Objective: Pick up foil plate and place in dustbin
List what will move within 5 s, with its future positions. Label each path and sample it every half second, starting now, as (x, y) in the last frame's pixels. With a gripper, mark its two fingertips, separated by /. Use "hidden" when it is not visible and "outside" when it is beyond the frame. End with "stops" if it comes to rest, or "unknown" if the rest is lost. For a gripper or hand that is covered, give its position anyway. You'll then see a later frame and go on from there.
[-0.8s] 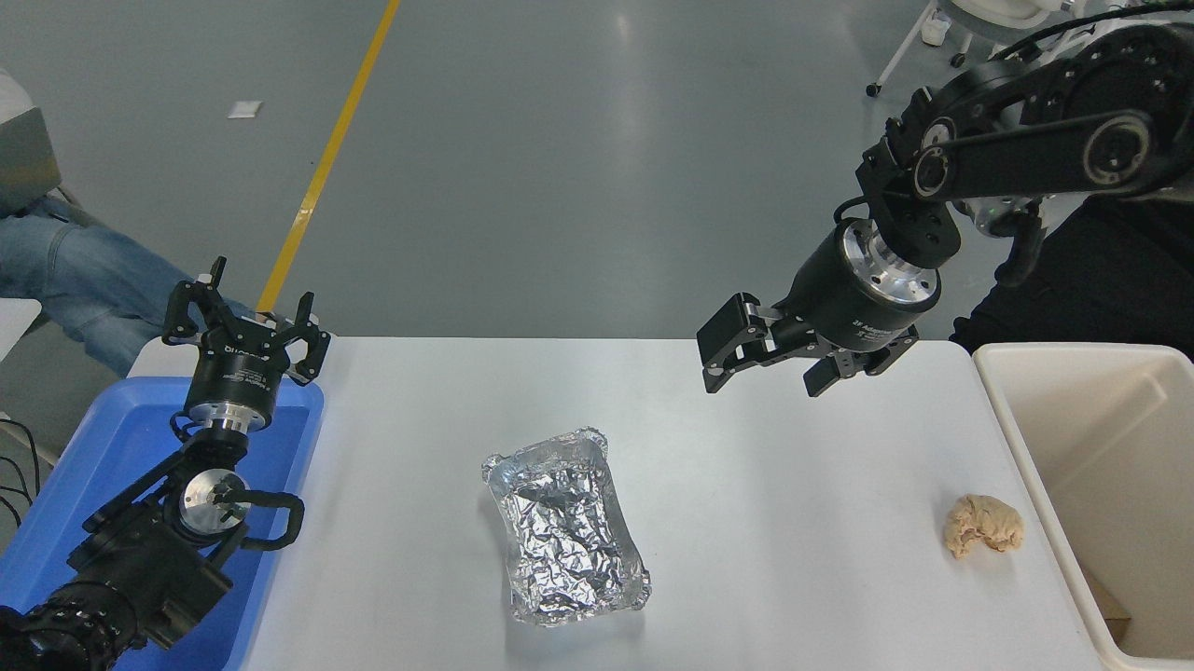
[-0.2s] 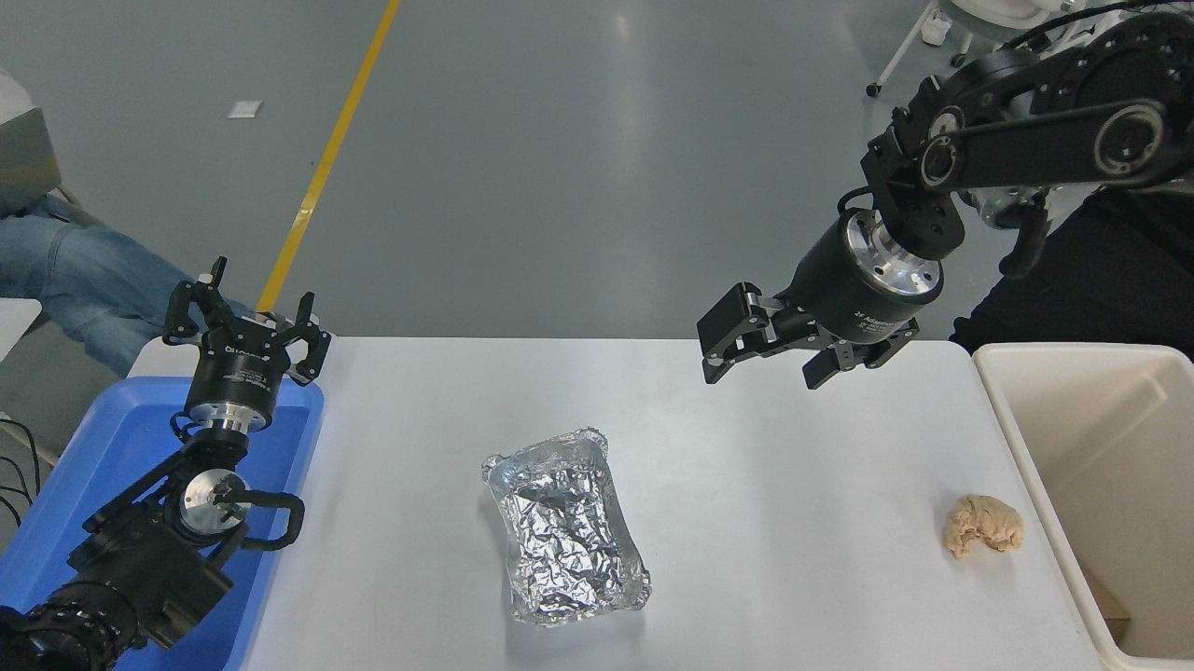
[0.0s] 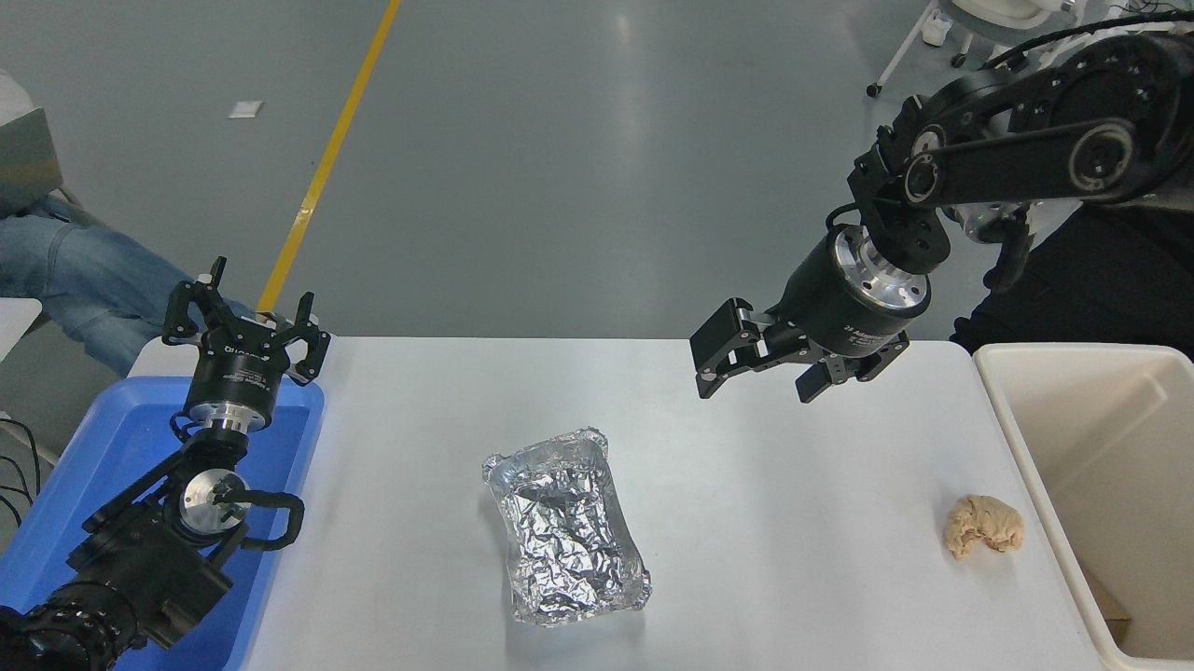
crinkled foil tray: (565, 527) (565, 527) (565, 527) (565, 527) (565, 527) (565, 527) (565, 527) (565, 527) (557, 533) (586, 462) (646, 328)
robot's right gripper: (711, 378)/(804, 384) (712, 396)/(804, 401) (699, 390)/(790, 396) (675, 454)/(761, 471) (653, 462)/(726, 489) (617, 519)/(685, 550) (607, 559)/(672, 583) (625, 576)/(667, 589) (630, 589)/(630, 589) (647, 543)/(647, 543) (729, 384)/(729, 384)

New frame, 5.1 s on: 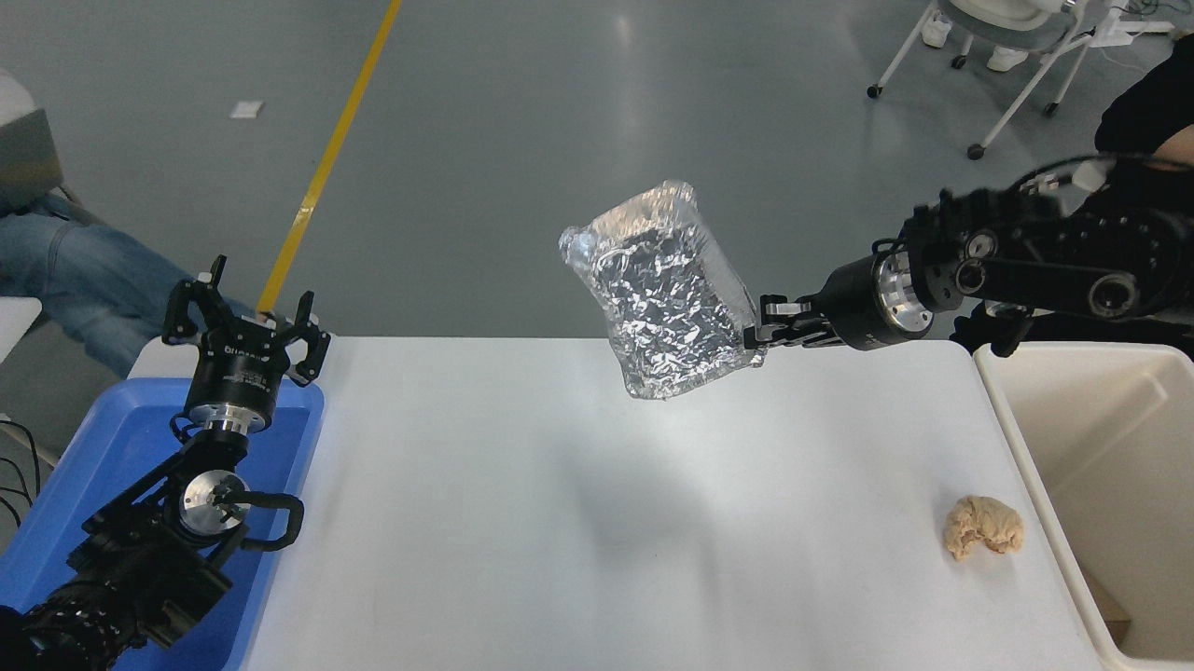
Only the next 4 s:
crinkled foil tray: (662, 293) (776, 181) (1005, 126) (1167, 193) (1185, 355) (1134, 482) hidden hidden hidden
robot's right gripper: (751, 344)/(751, 344) (826, 239)/(826, 239) (1037, 199)/(1037, 199) outside outside (1178, 516)/outside (1186, 351)/outside (881, 167)/(951, 197) (763, 254)/(847, 266)

